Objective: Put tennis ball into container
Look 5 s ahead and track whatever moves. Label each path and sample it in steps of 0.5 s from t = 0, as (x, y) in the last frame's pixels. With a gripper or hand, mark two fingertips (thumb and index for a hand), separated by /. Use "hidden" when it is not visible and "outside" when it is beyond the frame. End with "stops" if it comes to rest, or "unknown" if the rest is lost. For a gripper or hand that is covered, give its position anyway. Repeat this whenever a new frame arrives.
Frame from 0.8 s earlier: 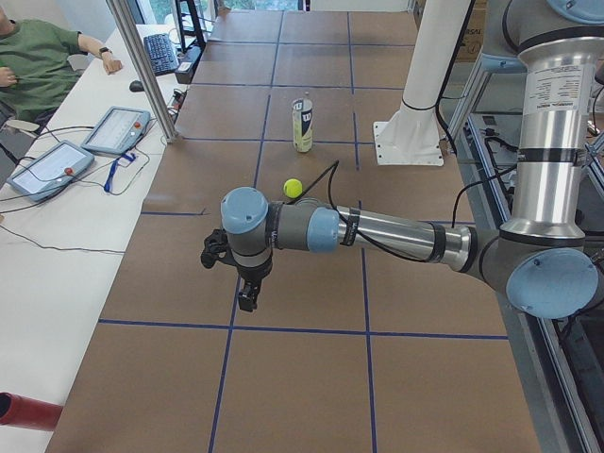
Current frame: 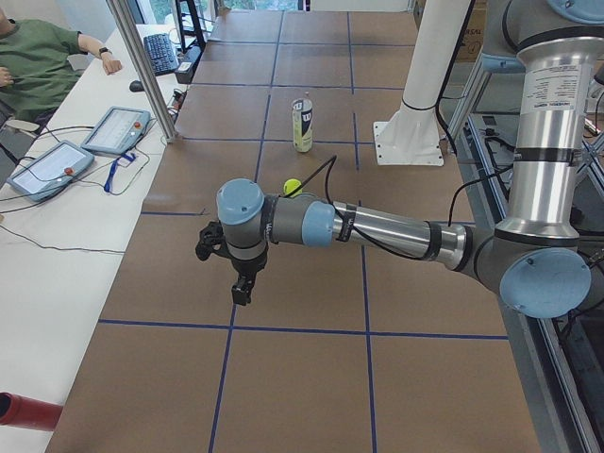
yellow tennis ball: (293, 188) hidden hidden hidden (293, 188) (293, 188) (293, 184) (293, 178) (293, 172) (293, 150) (292, 114)
robot gripper: (239, 304)/(247, 301) (225, 282)/(234, 280) (224, 258)/(232, 256) (250, 230)/(256, 226) (275, 202)/(280, 197) (288, 193)/(292, 186) (293, 190)/(295, 181) (295, 185)/(294, 174) (296, 180)/(294, 168) (297, 159)/(293, 146) (297, 123)/(292, 110)

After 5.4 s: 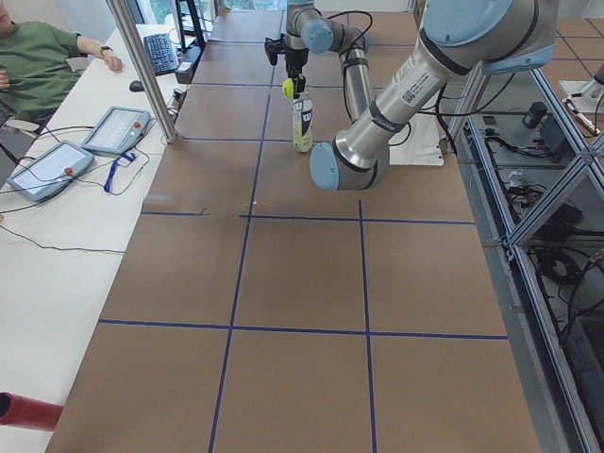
yellow tennis ball: (292, 89) (297, 91) (303, 93) (303, 99) (302, 105) stops
robot gripper: (296, 97)/(292, 85) (302, 99)/(297, 87) (307, 101)/(302, 89) (292, 114)/(289, 104) (277, 126)/(276, 119) (263, 171)/(266, 166) (251, 250)/(257, 246) (239, 330)/(248, 327) (259, 365)/(262, 359) (261, 362)/(263, 356) (259, 351)/(260, 345)
human hand on the right: (109, 67)/(115, 71) (109, 67)/(115, 71) (109, 67)/(115, 71) (108, 68)/(114, 71) (107, 69)/(114, 72) (104, 69)/(110, 71) (97, 66)/(104, 69) (91, 63)/(98, 67) (88, 66)/(96, 70) (95, 68)/(102, 72) (103, 70)/(110, 73)

